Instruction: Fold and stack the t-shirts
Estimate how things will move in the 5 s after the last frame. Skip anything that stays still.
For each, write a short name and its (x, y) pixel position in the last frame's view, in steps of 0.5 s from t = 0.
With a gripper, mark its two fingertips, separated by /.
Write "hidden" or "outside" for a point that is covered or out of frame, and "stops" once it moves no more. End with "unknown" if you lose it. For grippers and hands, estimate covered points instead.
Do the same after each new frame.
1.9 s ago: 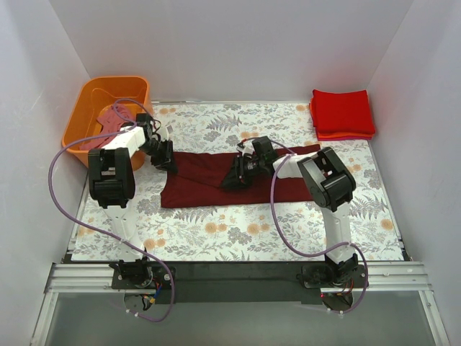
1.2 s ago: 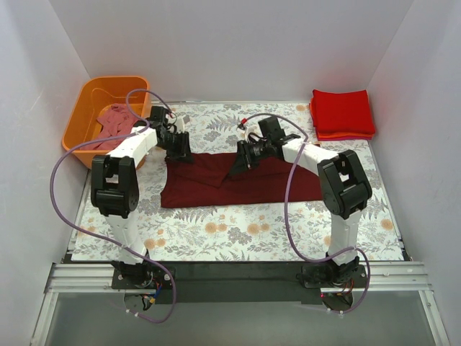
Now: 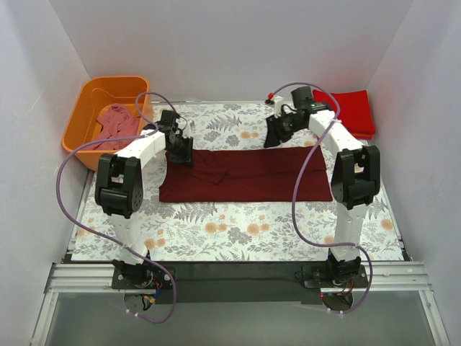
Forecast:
dark maroon t-shirt: (246, 175) (246, 175) (250, 174) (238, 180) (233, 185) (229, 195) (228, 195) (231, 191) stops
robot's left gripper: (197, 167)/(199, 165) (202, 184)/(203, 184) (205, 157)/(205, 156) (210, 126)/(216, 124) (208, 128)/(214, 125) (211, 152)/(215, 149) (211, 170)/(216, 167) (210, 164)/(213, 161) (227, 187)/(235, 190) (245, 223)/(251, 234) (253, 232)/(259, 245)
robot's right gripper: (263, 146)/(268, 143) (298, 166)/(302, 163) (301, 188)/(303, 185) (274, 201)/(275, 197) (272, 218)/(272, 216) (244, 223)/(244, 220) (248, 143)/(250, 141) (253, 140)/(255, 139) (259, 125)/(269, 121) (254, 124)/(262, 123) (258, 120)/(258, 120)

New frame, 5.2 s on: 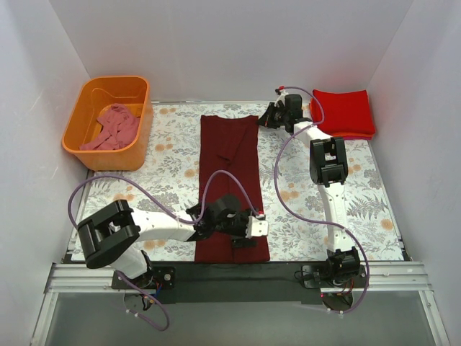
robot's left gripper: (255, 236)/(260, 249) (262, 253)/(264, 266) (267, 256)/(267, 268) (269, 262)/(270, 267) (269, 267)/(269, 267) (267, 273)/(267, 273) (266, 274)/(266, 274) (270, 258)/(269, 265) (235, 170)/(239, 169) (219, 150)/(221, 146) (218, 145)/(221, 141)
robot's right gripper: (258, 120)/(258, 120) (258, 120)/(258, 120) (258, 120)/(258, 120) (258, 120)/(258, 120) (258, 120)/(258, 120) (258, 119)/(258, 119) (258, 119)/(258, 119) (254, 116)/(260, 118) (256, 113)/(270, 110) (252, 131)/(256, 130) (249, 140)/(253, 139)

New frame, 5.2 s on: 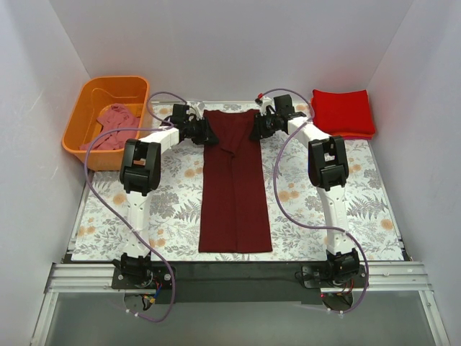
dark maroon t-shirt: (234, 182) (233, 173) (233, 173) (233, 173) (233, 173) (233, 173) (233, 173) (232, 171) (232, 161) (231, 153) (231, 151)
robot's left gripper: (219, 141)/(221, 138) (220, 133)/(225, 126) (203, 110)/(214, 108) (199, 223)/(206, 235) (209, 240)/(212, 248) (208, 243)/(211, 251) (211, 244)/(211, 244) (214, 238)/(214, 238) (212, 189)/(212, 189) (213, 162)/(213, 162) (213, 162)/(213, 162)
robot's right gripper: (250, 136)/(253, 135) (249, 122)/(258, 118) (253, 101)/(267, 76) (259, 231)/(253, 209) (256, 240)/(252, 226) (258, 243)/(255, 232) (254, 234)/(254, 234) (256, 224)/(256, 224) (252, 178)/(252, 178) (247, 153)/(247, 153) (248, 153)/(248, 153)

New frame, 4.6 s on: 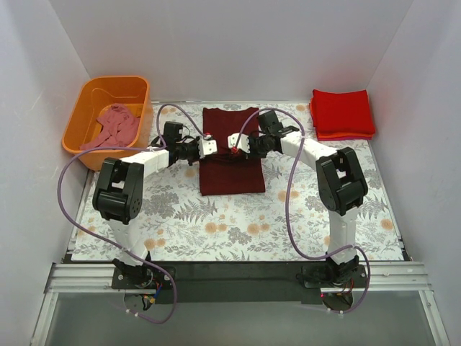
dark maroon t-shirt: (231, 152) (231, 151) (231, 151) (231, 151) (231, 151) (231, 146) (231, 140) (233, 184) (232, 190) (232, 185) (231, 182)
robot's left gripper: (213, 162)/(213, 162) (213, 162)/(213, 162) (203, 141)/(209, 146) (211, 190)/(217, 196) (209, 198)/(213, 204) (212, 186)/(212, 186) (211, 167)/(211, 167) (205, 213)/(205, 213) (205, 183)/(205, 183) (207, 167)/(207, 167) (206, 167)/(206, 167)
robot's right gripper: (247, 153)/(247, 153) (248, 153)/(248, 153) (251, 145)/(252, 137) (253, 189)/(252, 183) (255, 194)/(254, 188) (257, 183)/(257, 183) (260, 159)/(260, 159) (265, 201)/(265, 201) (262, 177)/(262, 177) (259, 162)/(259, 162) (254, 160)/(254, 160)

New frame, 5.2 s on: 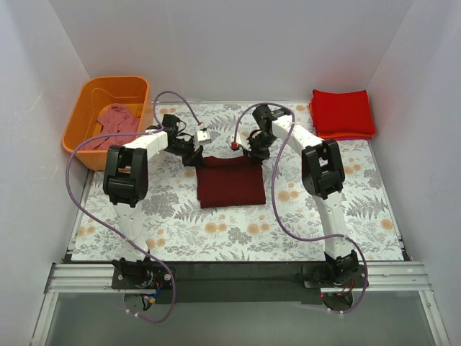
dark maroon t-shirt: (230, 182) (230, 209) (230, 218) (230, 218) (229, 220) (228, 221) (228, 219) (228, 216) (227, 214) (230, 209) (233, 205)
robot's left gripper: (207, 170)/(207, 170) (206, 199)/(207, 200) (218, 191)/(222, 198) (233, 198)/(236, 203) (234, 206)/(234, 206) (232, 209)/(232, 209) (232, 200)/(232, 200) (229, 201)/(229, 201) (228, 195)/(228, 195) (228, 182)/(230, 186) (209, 169)/(214, 171)
robot's right gripper: (254, 163)/(254, 163) (258, 196)/(258, 194) (244, 167)/(244, 166) (234, 180)/(234, 180) (227, 187)/(228, 187) (228, 196)/(228, 196) (229, 197)/(229, 197) (229, 198)/(229, 198) (229, 198)/(229, 198) (234, 195)/(234, 195) (255, 170)/(259, 163)

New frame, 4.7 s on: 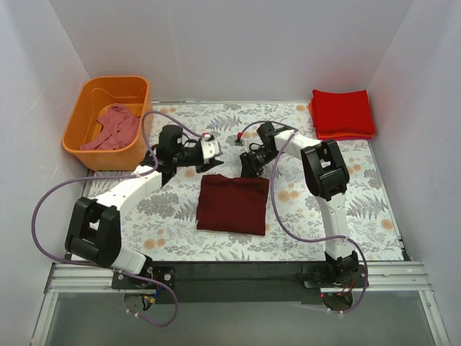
dark maroon t-shirt: (233, 205) (233, 205) (233, 205) (233, 205) (234, 199) (235, 189) (236, 183) stops
robot's left gripper: (224, 164)/(226, 168) (209, 170)/(215, 170) (208, 176)/(214, 176) (210, 179)/(210, 179) (210, 171)/(210, 171) (212, 164)/(212, 164) (214, 162)/(221, 155) (224, 208)/(228, 195) (217, 191)/(221, 181) (256, 208)/(261, 213) (266, 213)/(266, 213)
robot's right gripper: (239, 186)/(241, 185) (258, 173)/(262, 166) (262, 181)/(265, 175) (264, 179)/(264, 179) (267, 173)/(267, 173) (265, 161)/(265, 161) (251, 155)/(259, 147) (243, 204)/(248, 207) (263, 193)/(267, 194) (286, 182)/(296, 185) (284, 185)/(295, 193)

